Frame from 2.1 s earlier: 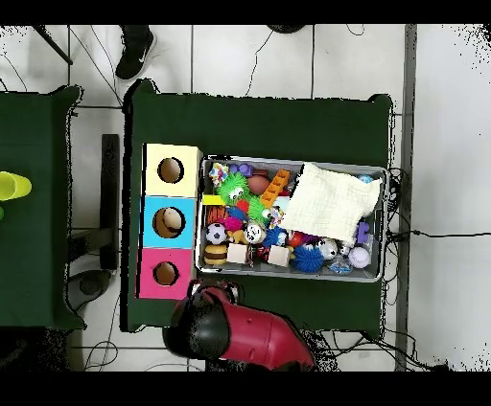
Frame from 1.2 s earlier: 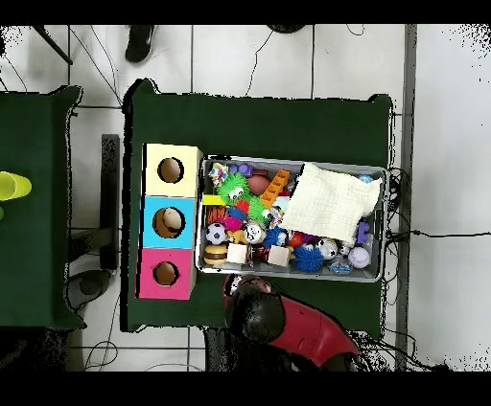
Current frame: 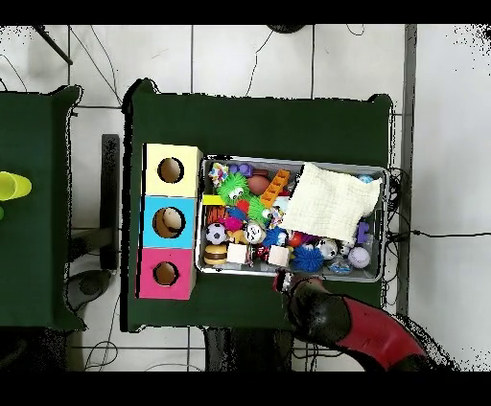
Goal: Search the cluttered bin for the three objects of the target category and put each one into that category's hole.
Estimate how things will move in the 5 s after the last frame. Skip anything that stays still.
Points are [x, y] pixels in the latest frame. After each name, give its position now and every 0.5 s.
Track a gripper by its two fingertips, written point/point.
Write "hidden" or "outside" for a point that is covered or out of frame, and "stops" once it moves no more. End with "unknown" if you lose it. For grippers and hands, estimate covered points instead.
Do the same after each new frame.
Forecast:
gripper: [290, 269]/[305, 272] [308, 252]/[323, 255] [328, 232]/[343, 235] [344, 215]/[360, 218] [340, 225]/[354, 227] [323, 240]/[336, 242] [321, 240]/[334, 241] [324, 239]/[337, 240] [327, 237]/[340, 237] [332, 232]/[346, 233] [338, 233]/[351, 234]

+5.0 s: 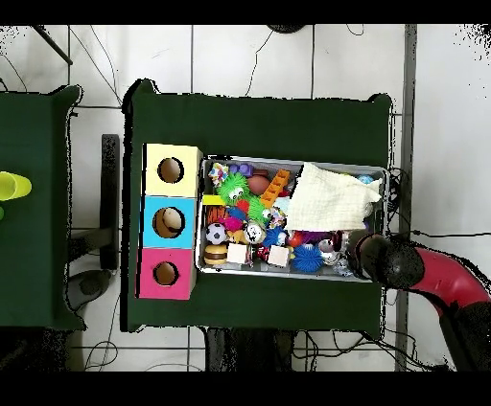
gripper: [337, 232]/[351, 233] [341, 241]/[354, 242] [341, 249]/[355, 250] [338, 254]/[351, 255] [332, 259]/[345, 259] [325, 260]/[339, 258] [326, 260]/[340, 258] [333, 255]/[348, 253] [334, 254]/[348, 252] [331, 262]/[345, 258] [330, 258]/[343, 254]

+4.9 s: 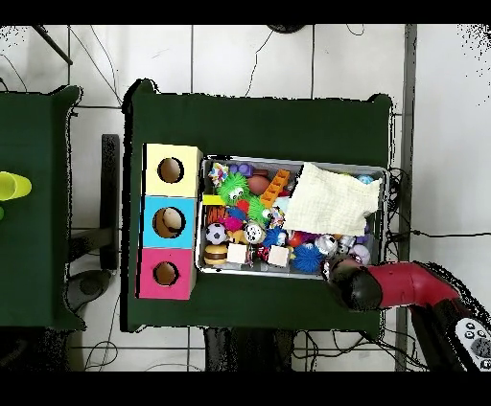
gripper: [330, 259]/[343, 255] [329, 256]/[342, 252] [330, 258]/[343, 253] [335, 259]/[349, 254] [338, 258]/[352, 253] [335, 266]/[348, 260] [334, 262]/[347, 257] [332, 255]/[344, 250] [336, 249]/[339, 248] stops

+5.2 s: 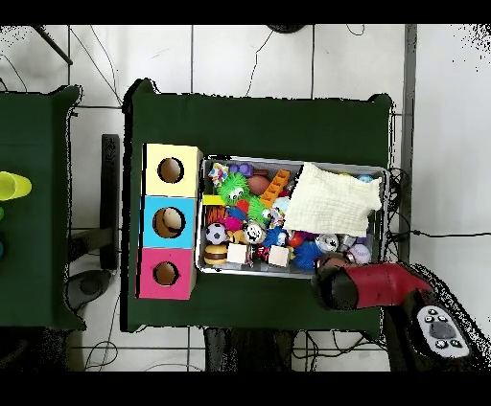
gripper: [336, 255]/[336, 255] [340, 258]/[340, 258] [336, 257]/[336, 257] [323, 261]/[337, 259] [322, 265]/[336, 262] [323, 266]/[337, 264] [327, 265]/[341, 262] [339, 262]/[354, 260] [346, 265]/[361, 263] [339, 267]/[353, 265] [333, 268]/[348, 266]

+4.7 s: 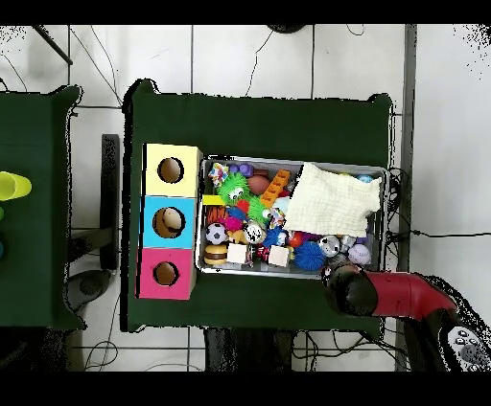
gripper: [334, 269]/[349, 267] [334, 269]/[349, 266] [335, 269]/[349, 266] [337, 269]/[351, 265] [340, 267]/[354, 263] [341, 266]/[355, 263] [342, 265]/[356, 262] [361, 266]/[361, 266] [366, 268]/[366, 268] [362, 262]/[363, 262] [351, 261]/[365, 261]

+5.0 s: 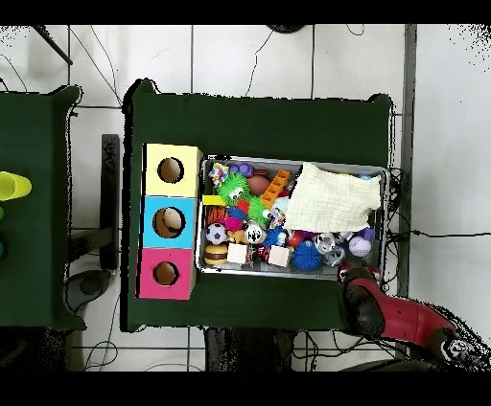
clear plastic gem: [334, 256] [330, 257] [330, 257] [330, 257] [330, 257] [338, 257] [342, 258] stops
gripper: [351, 261]/[365, 261] [342, 264]/[356, 264] [342, 266]/[356, 266] [341, 264]/[356, 264] [337, 260]/[351, 260] [325, 258]/[340, 259] [315, 261]/[329, 262] [305, 261]/[319, 261] [309, 258]/[324, 257] [318, 253]/[332, 254] [319, 257]/[333, 258]

